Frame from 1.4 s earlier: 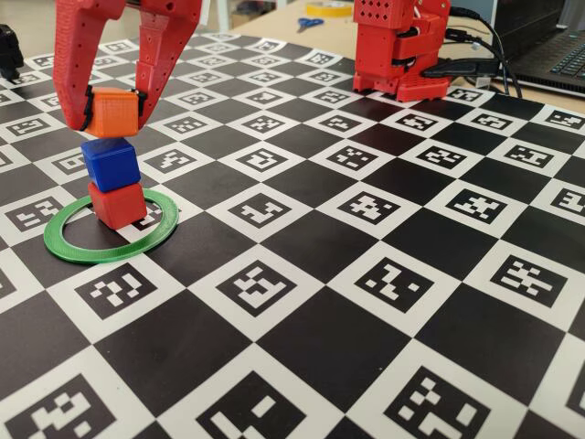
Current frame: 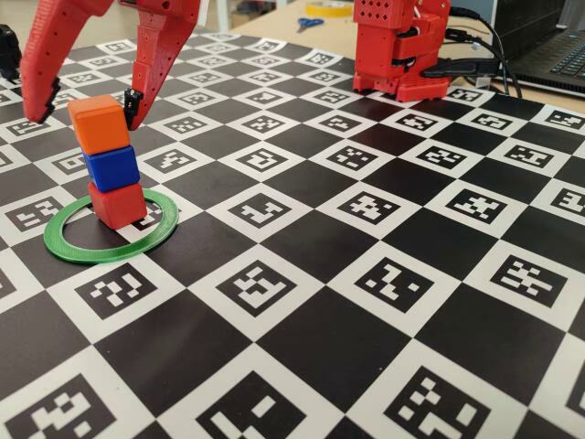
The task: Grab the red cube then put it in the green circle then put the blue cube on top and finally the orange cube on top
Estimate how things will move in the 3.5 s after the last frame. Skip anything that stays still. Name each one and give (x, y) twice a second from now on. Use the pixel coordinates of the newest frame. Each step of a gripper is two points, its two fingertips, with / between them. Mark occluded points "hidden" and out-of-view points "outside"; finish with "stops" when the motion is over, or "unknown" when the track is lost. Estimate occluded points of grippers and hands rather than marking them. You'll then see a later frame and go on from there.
red robot gripper: (39, 121)/(131, 128) (98, 73)/(150, 79) (156, 26)/(170, 30) outside (266, 31)/(276, 36) (284, 80)/(284, 79) (305, 108)/(303, 107) (324, 109)/(319, 111)

